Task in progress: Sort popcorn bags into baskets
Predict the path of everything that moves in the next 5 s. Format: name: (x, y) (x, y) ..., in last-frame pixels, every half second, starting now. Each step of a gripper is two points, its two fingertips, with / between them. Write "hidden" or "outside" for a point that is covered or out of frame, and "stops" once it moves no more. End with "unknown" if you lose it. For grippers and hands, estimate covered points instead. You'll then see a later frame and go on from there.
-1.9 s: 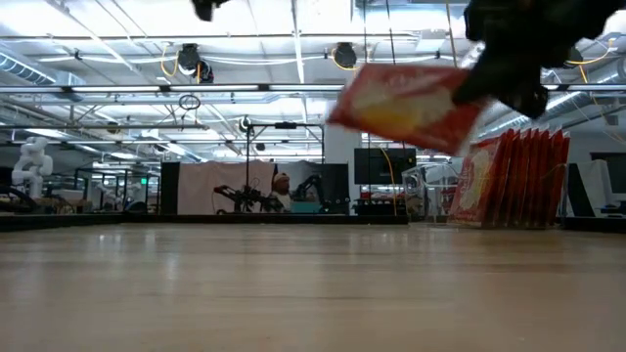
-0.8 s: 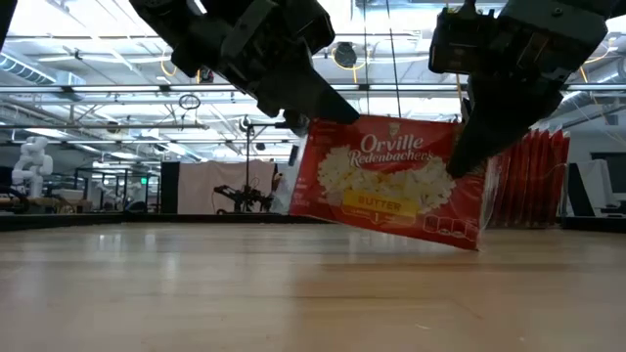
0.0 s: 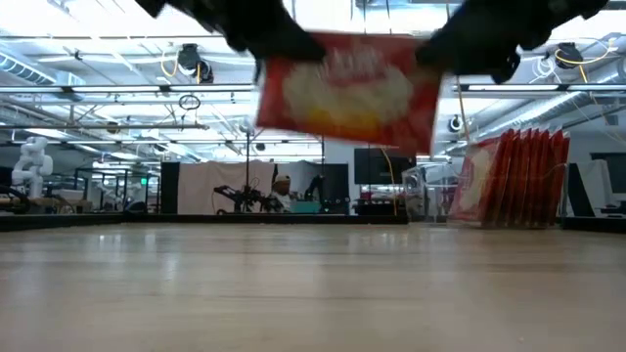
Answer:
red popcorn bag: (348, 92) (324, 26) (321, 2) (342, 12) (370, 25) (395, 30) (420, 35) (429, 42) (413, 51) (404, 72) (426, 119)
robot's left gripper: (327, 66)/(326, 64) outside outside outside (287, 63)/(298, 44) (288, 77)/(297, 56) stops
robot's right gripper: (419, 65)/(421, 82) outside/(412, 22) outside/(390, 15) outside outside outside outside (456, 13)/(457, 13) (410, 20)/(411, 20) (414, 36)/(414, 36) (434, 101)/(435, 101)

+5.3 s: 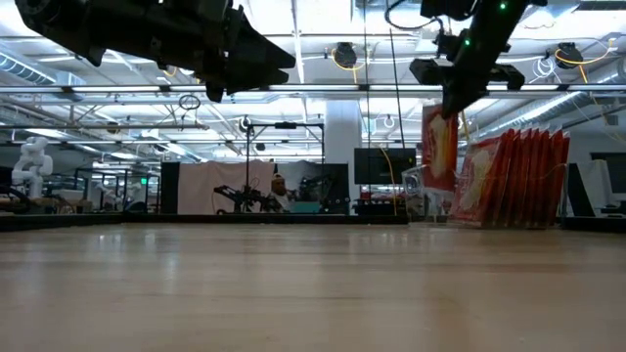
red popcorn bag: (439, 148) (454, 157) (461, 170) (463, 175) (464, 177) (465, 179) stops
robot's left gripper: (290, 76)/(296, 62) (290, 77)/(296, 62) (290, 77)/(296, 62) (290, 77)/(296, 62) (290, 77)/(296, 62) (289, 81)/(295, 68) (289, 82)/(295, 68) (290, 81)/(296, 68) (280, 55)/(281, 52) (267, 81)/(267, 79) (240, 91)/(240, 90)
robot's right gripper: (443, 114)/(444, 114) (457, 123)/(458, 123) (469, 137)/(470, 137) (469, 141)/(471, 141) (470, 141)/(472, 141) (469, 141)/(475, 141) (462, 128)/(475, 127) (422, 84)/(431, 87) (395, 58)/(397, 60) (397, 69)/(397, 69) (434, 89)/(434, 89)

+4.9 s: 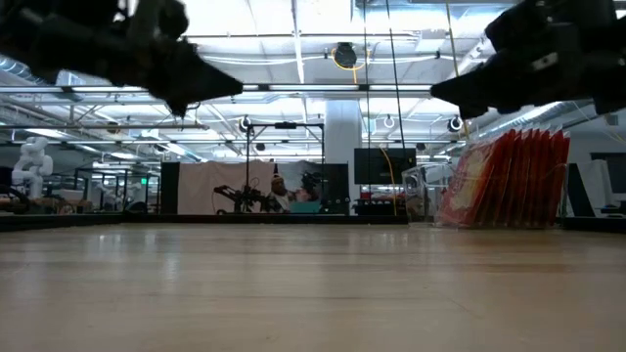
robot's left gripper: (248, 86)/(248, 86) (216, 112)/(216, 111) (195, 112)/(195, 112) (200, 114)/(199, 114) (199, 113)/(199, 113) (197, 97)/(197, 96) (187, 73)/(186, 72) (174, 64)/(173, 64) (165, 80)/(164, 79) (157, 98)/(157, 98) (156, 98)/(154, 96)
robot's right gripper: (428, 90)/(428, 90) (465, 92)/(465, 92) (479, 97)/(479, 97) (503, 93)/(503, 93) (523, 75)/(523, 75) (501, 93)/(501, 93) stops

